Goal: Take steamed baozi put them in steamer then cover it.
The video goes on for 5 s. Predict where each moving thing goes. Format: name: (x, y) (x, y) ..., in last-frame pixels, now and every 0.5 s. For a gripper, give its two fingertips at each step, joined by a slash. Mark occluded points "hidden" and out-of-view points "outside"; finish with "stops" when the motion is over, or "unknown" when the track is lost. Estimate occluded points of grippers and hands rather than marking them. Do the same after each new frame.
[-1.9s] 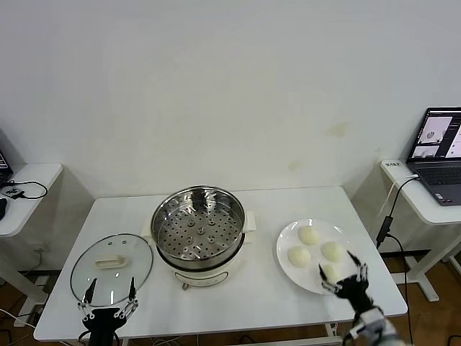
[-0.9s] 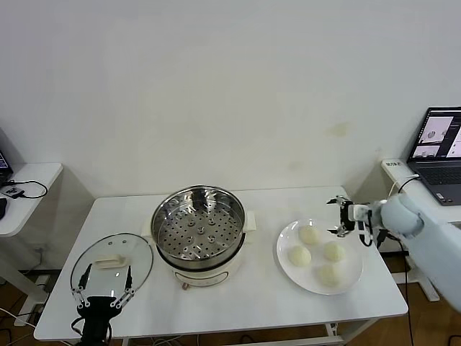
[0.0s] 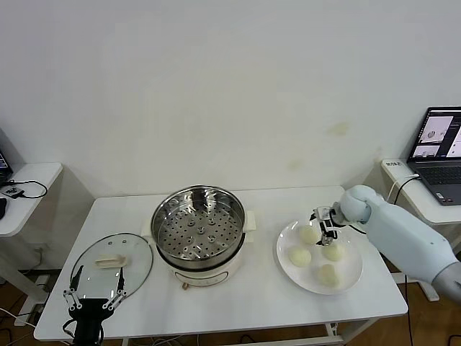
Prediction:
white baozi: (309, 235) (309, 235) (308, 233) (307, 221) (285, 189) (232, 185) (207, 189) (202, 199) (198, 207) stops
robot's left gripper: (82, 266)/(120, 267) (80, 266)/(119, 268) (78, 267)/(118, 268) (80, 266)/(119, 268) (82, 263)/(120, 265) (78, 260)/(117, 262) (73, 260)/(113, 261) (74, 259)/(113, 260) (74, 259)/(114, 260) (73, 258)/(112, 259) (77, 256)/(116, 258)
robot's right gripper: (311, 223)/(316, 246) (309, 225)/(314, 247) (309, 227)/(313, 243) (308, 215)/(313, 231) (279, 168)/(285, 186) (217, 170)/(228, 186) (195, 195)/(210, 206) (192, 206)/(208, 214) (191, 198)/(214, 207) (217, 178)/(237, 198) (282, 200)/(295, 225)

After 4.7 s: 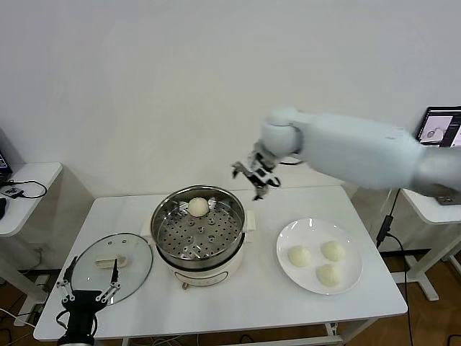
white baozi: (299, 256) (299, 256) (299, 256) (299, 256) (299, 256) (301, 252) (280, 224) (254, 190) (207, 206) (183, 221) (175, 225)
robot's left gripper: (74, 257)/(114, 259) (75, 257)/(115, 259) (72, 260)/(111, 262) (72, 261)/(111, 263) (71, 262)/(111, 263) (71, 261)/(111, 263) (72, 258)/(112, 260) (69, 256)/(109, 258) (60, 256)/(102, 258) stops
robot's right gripper: (245, 182)/(261, 205) (295, 213)/(307, 239) (303, 237)/(314, 262) (298, 247)/(308, 271) (298, 248)/(306, 268) (300, 246)/(307, 262) (296, 213)/(302, 231) (250, 181)/(255, 201) (205, 196)/(208, 215) (183, 214)/(185, 233) (176, 215)/(178, 236)

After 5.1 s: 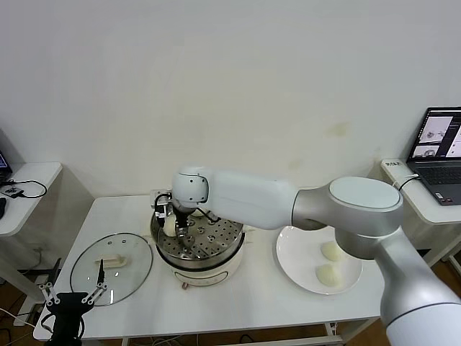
white baozi: (328, 275) (328, 275) (328, 275) (328, 275) (328, 275) (328, 275) (328, 273) (327, 263) (307, 221) (258, 204) (206, 216)
robot's left gripper: (58, 259)/(100, 260) (59, 260)/(100, 261) (65, 259)/(105, 261) (70, 262)/(109, 264) (66, 265)/(106, 267) (63, 266)/(103, 268) (63, 266)/(103, 267) (62, 265)/(103, 266) (62, 260)/(102, 262) (58, 259)/(99, 261) (48, 260)/(90, 261)
robot's right gripper: (176, 214)/(178, 238) (199, 196)/(206, 221) (272, 195)/(284, 220) (316, 232)/(328, 259) (327, 258)/(339, 285) (326, 263)/(338, 288) (327, 268)/(335, 287) (326, 261)/(333, 278) (310, 212)/(317, 229) (247, 183)/(255, 201) (199, 214)/(211, 228)

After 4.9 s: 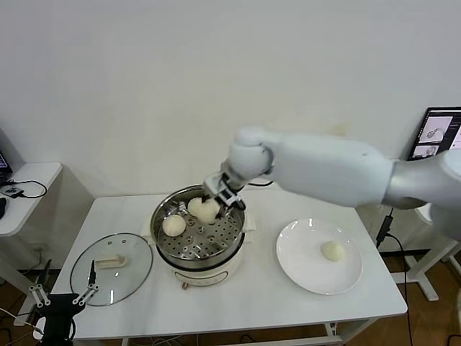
white baozi: (208, 211) (196, 234) (194, 244) stops
white baozi: (332, 251) (332, 251) (332, 251) (332, 251) (332, 251) (332, 251) (332, 251) (332, 251) (332, 250) (320, 229) (305, 203)
robot's left gripper: (49, 260)/(92, 261) (45, 260)/(88, 259) (44, 261)/(88, 260) (44, 261)/(88, 260) (46, 256)/(89, 256) (54, 253)/(96, 254) (51, 258)/(94, 259) (48, 260)/(91, 260) (48, 260)/(91, 261) (48, 260)/(90, 261) (53, 255)/(96, 256)
robot's right gripper: (204, 206)/(215, 222) (187, 233)/(203, 244) (187, 242)/(204, 251) (181, 233)/(208, 246) (217, 194)/(238, 216) (298, 199)/(310, 226) (332, 229)/(341, 255) (337, 239)/(344, 263) (333, 243)/(339, 263) (334, 244)/(338, 257) (324, 209)/(327, 223)

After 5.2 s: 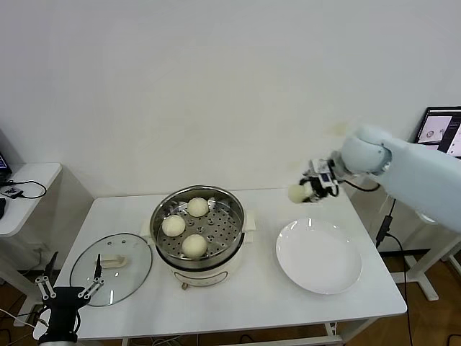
white baozi: (299, 192) (242, 200) (225, 209) (218, 219) stops
robot's left gripper: (55, 253)/(97, 255) (53, 251)/(96, 253) (49, 253)/(92, 254) (48, 253)/(91, 253) (47, 254)/(90, 254) (51, 253)/(93, 254) (53, 255)/(93, 256) (71, 251)/(96, 265) (96, 257)/(104, 276) (100, 246)/(104, 265) (103, 239)/(106, 258)
robot's right gripper: (305, 191)/(308, 206) (247, 191)/(249, 207) (217, 210)/(219, 226) (219, 215)/(221, 230) (220, 203)/(222, 229) (232, 190)/(226, 218) (267, 178)/(247, 200) (335, 223)/(306, 233) (371, 244)/(338, 249) (380, 256)/(346, 259) (382, 261)/(348, 264)

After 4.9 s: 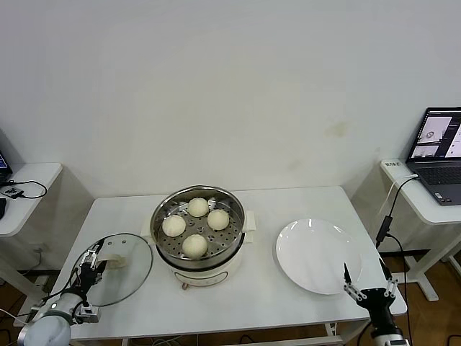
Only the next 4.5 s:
glass lid with cream handle: (112, 270) (112, 270) (109, 269) (105, 265) (97, 246) (90, 226) (124, 216) (169, 215) (191, 218) (197, 220)
robot's left gripper: (102, 240)/(105, 258) (103, 235)/(107, 253) (104, 235)/(109, 250) (104, 242)/(105, 247) (85, 235)/(86, 236) (60, 204)/(61, 205) (107, 185)/(108, 188) (159, 181)/(160, 183) (187, 182)/(188, 184) (192, 189)/(193, 191)
robot's right gripper: (381, 260)/(348, 263) (379, 263)/(346, 267) (375, 265)/(342, 268) (372, 265)/(339, 269) (368, 262)/(336, 267) (365, 261)/(333, 266) (358, 264)/(326, 269) (348, 267)/(317, 273) stops

